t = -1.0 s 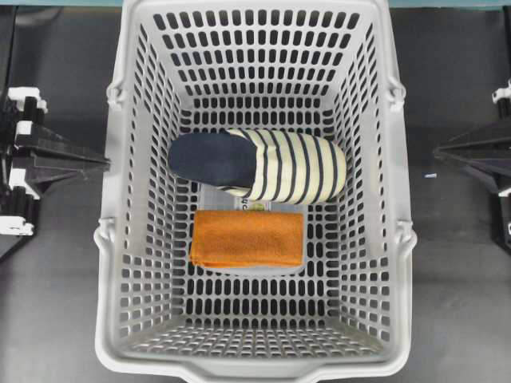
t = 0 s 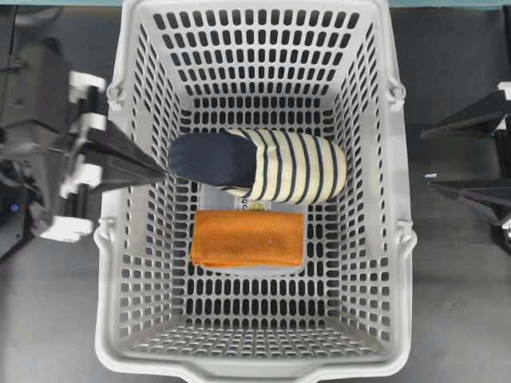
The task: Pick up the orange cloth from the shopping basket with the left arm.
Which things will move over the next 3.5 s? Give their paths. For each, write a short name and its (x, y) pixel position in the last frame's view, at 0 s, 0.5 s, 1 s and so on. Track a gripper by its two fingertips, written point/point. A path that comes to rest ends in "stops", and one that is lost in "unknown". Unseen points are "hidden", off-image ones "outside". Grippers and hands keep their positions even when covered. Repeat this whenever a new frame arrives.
orange cloth: (247, 239) (247, 239) (247, 239) (247, 239) (249, 234) (252, 226) (250, 199) (249, 185)
robot's left gripper: (171, 166)/(170, 173) (222, 168)/(219, 231) (261, 207)/(257, 270) (257, 216)/(252, 274) (254, 237)/(254, 248) (272, 222)/(271, 236) (267, 182)/(267, 199) (269, 170)/(269, 187)

